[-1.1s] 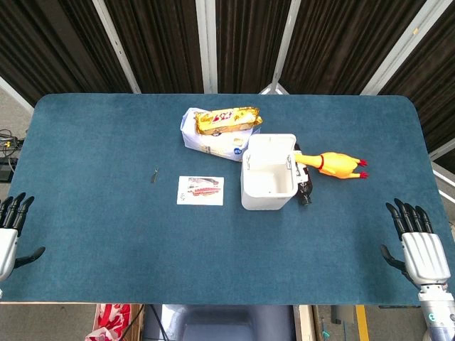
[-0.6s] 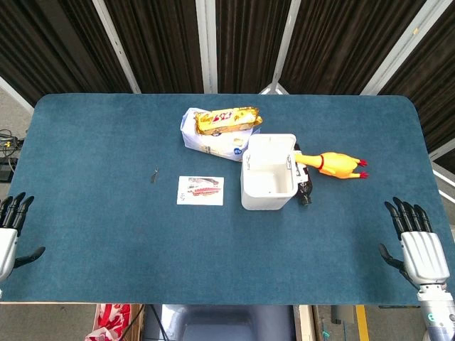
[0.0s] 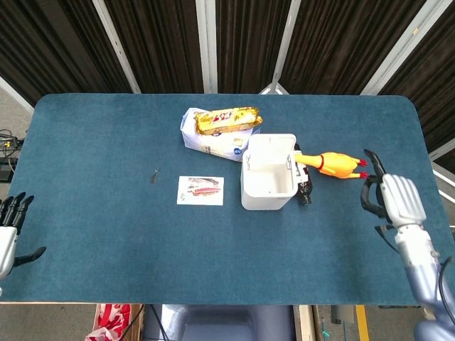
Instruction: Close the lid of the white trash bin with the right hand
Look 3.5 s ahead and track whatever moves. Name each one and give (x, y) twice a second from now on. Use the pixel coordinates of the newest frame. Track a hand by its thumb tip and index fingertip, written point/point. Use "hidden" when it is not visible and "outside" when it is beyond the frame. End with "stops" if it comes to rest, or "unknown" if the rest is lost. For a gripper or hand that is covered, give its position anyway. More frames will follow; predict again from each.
white trash bin lid: (271, 151) (271, 151) (271, 151) (271, 153) (269, 160) (269, 172) stops
right robot hand: (370, 178)/(365, 150) (333, 153)/(327, 124) (304, 151)/(297, 123) (291, 156)/(277, 138) (286, 175)/(270, 161) (279, 200)/(263, 187) stops

